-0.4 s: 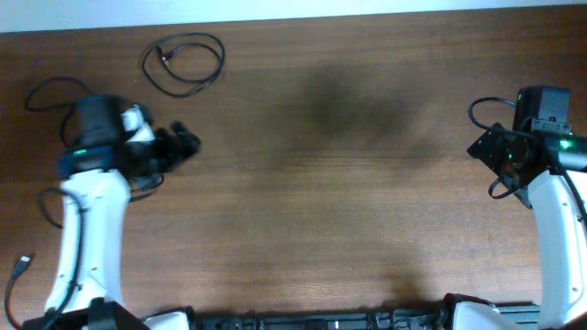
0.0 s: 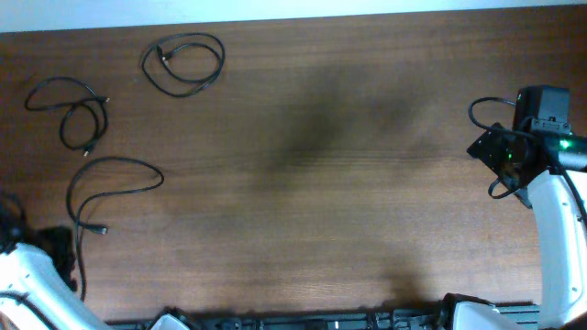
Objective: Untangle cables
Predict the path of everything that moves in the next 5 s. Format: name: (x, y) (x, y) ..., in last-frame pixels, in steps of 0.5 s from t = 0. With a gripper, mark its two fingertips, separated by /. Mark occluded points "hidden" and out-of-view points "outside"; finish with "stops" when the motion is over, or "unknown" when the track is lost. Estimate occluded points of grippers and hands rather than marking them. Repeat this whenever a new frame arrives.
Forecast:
long black cable: (81, 218) (79, 215) (78, 212) (76, 210) stops
robot's left gripper: (69, 282)/(68, 250) (80, 328)/(80, 328) (56, 328)/(56, 328) (45, 274)/(45, 274) (84, 237)/(84, 237) (189, 215)/(189, 215) (210, 202)/(210, 202) (162, 184)/(214, 187) (138, 214)/(199, 221) (140, 246)/(199, 252) (161, 187)/(211, 187)

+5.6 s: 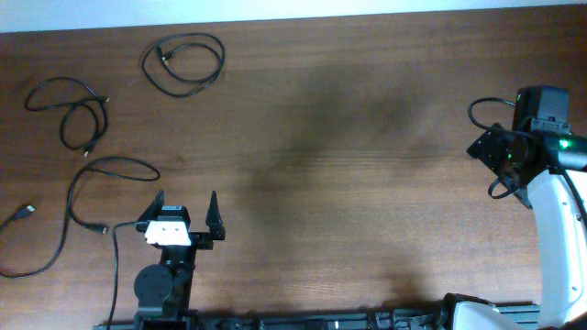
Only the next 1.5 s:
robot's right gripper: (484, 152)/(524, 187) (499, 156)/(539, 196) (493, 174)/(523, 198) (442, 176)/(488, 183)

